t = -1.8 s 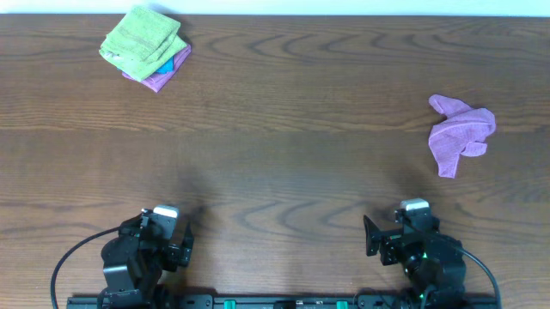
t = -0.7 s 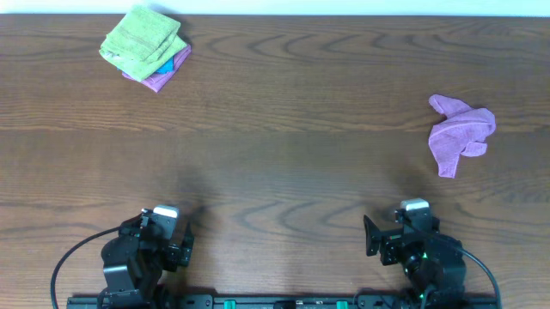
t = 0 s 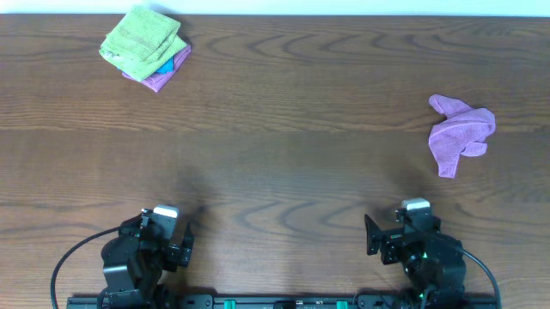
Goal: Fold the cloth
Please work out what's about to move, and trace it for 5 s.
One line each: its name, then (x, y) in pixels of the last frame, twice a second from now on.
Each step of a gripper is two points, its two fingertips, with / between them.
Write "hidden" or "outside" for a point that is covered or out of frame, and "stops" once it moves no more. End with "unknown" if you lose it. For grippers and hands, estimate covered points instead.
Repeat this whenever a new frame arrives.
purple cloth with white tag: (460, 133) (460, 133) (460, 133) (460, 133) (460, 133) (460, 133) (458, 132) (427, 123) (371, 119) (317, 140) (305, 152)
robot's right gripper: (367, 217)/(409, 210) (401, 183)/(448, 187) (430, 144)/(479, 156) (424, 138)/(469, 147) (423, 144)/(461, 150) (426, 146)/(459, 158) (429, 151)/(450, 161) (427, 138)/(427, 138) (354, 123)/(354, 123) (273, 164)/(293, 151) (265, 175)/(292, 155)

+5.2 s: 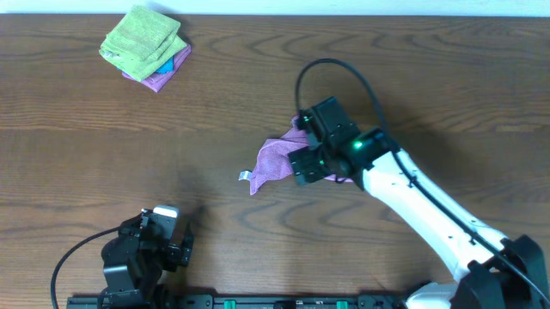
purple cloth with white tag: (306, 153) (306, 153) (306, 153) (315, 154) (336, 165) (336, 165) (336, 165) (332, 164) (316, 186) (312, 191) (312, 191)
robot's right gripper: (295, 168)/(328, 157) (343, 176)/(373, 179) (354, 165)/(377, 171) (383, 167)/(383, 167) (393, 168)/(431, 174) (342, 176)/(372, 172) (334, 182)/(339, 181) (329, 176)/(329, 176) (281, 219)/(283, 216) (262, 236)/(273, 222) (312, 200)/(334, 192)

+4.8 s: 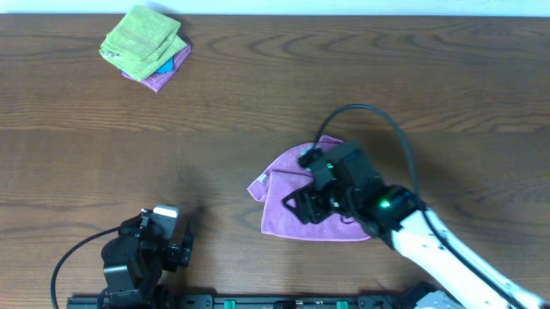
purple cloth with white tag: (312, 191) (312, 191) (312, 191) (312, 191) (312, 191) (312, 191) (312, 191) (316, 191) (319, 192) (319, 195) (308, 173)
robot's left gripper: (146, 214)/(187, 225) (157, 196)/(198, 207) (182, 179)/(215, 182) (221, 184)/(241, 167) (248, 207)/(271, 190) (260, 217)/(284, 199) (259, 218)/(284, 200) (284, 214)/(284, 213) (281, 225)/(281, 225) (275, 233)/(276, 233) (275, 234)/(276, 234)
robot's right gripper: (285, 202)/(305, 191) (337, 206)/(360, 199) (341, 211)/(364, 206) (352, 203)/(376, 201) (352, 203)/(377, 202) (352, 204)/(377, 202) (352, 204)/(378, 202) (353, 206)/(381, 204) (355, 222)/(385, 227) (364, 221)/(393, 230) (368, 221)/(380, 225)

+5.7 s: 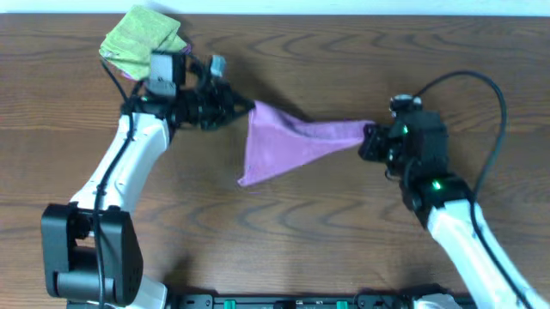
purple cloth with white tag: (292, 143) (292, 88) (297, 104) (307, 135) (313, 154) (313, 154) (313, 154) (315, 153) (315, 153) (311, 172) (311, 172)
robot's left gripper: (254, 109)/(255, 109) (234, 57)/(235, 57) (229, 85)/(230, 85) (235, 142)/(235, 141) (246, 195)/(260, 188) (269, 207)/(292, 199) (274, 210)/(297, 202) (291, 212)/(298, 208) (284, 203)/(284, 202) (274, 211)/(274, 211) (265, 210)/(265, 209)
robot's right gripper: (367, 128)/(367, 128) (362, 51)/(362, 51) (360, 92)/(360, 92) (366, 139)/(366, 139) (365, 159)/(365, 159) (364, 159)/(364, 159) (364, 158)/(364, 158) (364, 158)/(364, 158) (364, 158)/(364, 158) (357, 196)/(357, 196) (376, 205)/(376, 205)

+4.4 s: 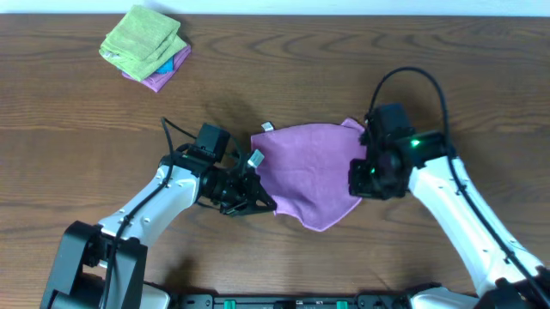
purple cloth with white tag: (311, 172) (313, 175) (305, 159) (309, 157) stops
robot's left gripper: (275, 208)/(276, 208) (265, 209)/(265, 209) (259, 185)/(259, 185) (255, 159)/(256, 159) (253, 154)/(253, 154) (240, 156)/(248, 154) (241, 133)/(241, 133) (274, 152)/(275, 152) (267, 161)/(268, 161) stops
robot's right gripper: (358, 188)/(358, 188) (374, 202)/(374, 202) (367, 150)/(367, 150) (355, 132)/(355, 132) (356, 134)/(356, 134) (356, 143)/(368, 143) (350, 136)/(381, 138) (358, 131)/(390, 142) (345, 141)/(373, 151) (344, 145)/(362, 151) (343, 145)/(365, 153)

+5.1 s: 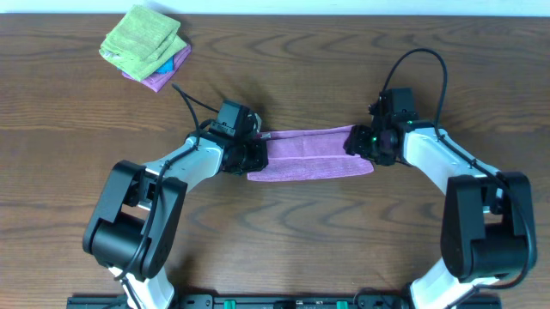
purple cloth with white tag: (310, 155) (308, 156) (301, 158) (291, 146) (280, 154) (276, 157) (272, 159) stops
robot's left gripper: (267, 163)/(267, 163) (266, 163)/(267, 163) (266, 164)/(267, 164) (266, 165)/(266, 165) (266, 166)/(266, 166) (241, 146)/(241, 146) (215, 138)/(215, 138) (204, 157)/(234, 143) (213, 162)/(240, 145) (232, 183)/(258, 167) (238, 184)/(264, 167)
robot's right gripper: (346, 146)/(366, 153) (356, 153)/(356, 153) (340, 150)/(340, 150) (320, 122)/(320, 122) (278, 142)/(278, 142) (263, 153)/(263, 153) (227, 164)/(245, 155) (264, 157)/(302, 140) (342, 180)/(385, 170) (356, 202)/(399, 199) (356, 202)/(399, 199)

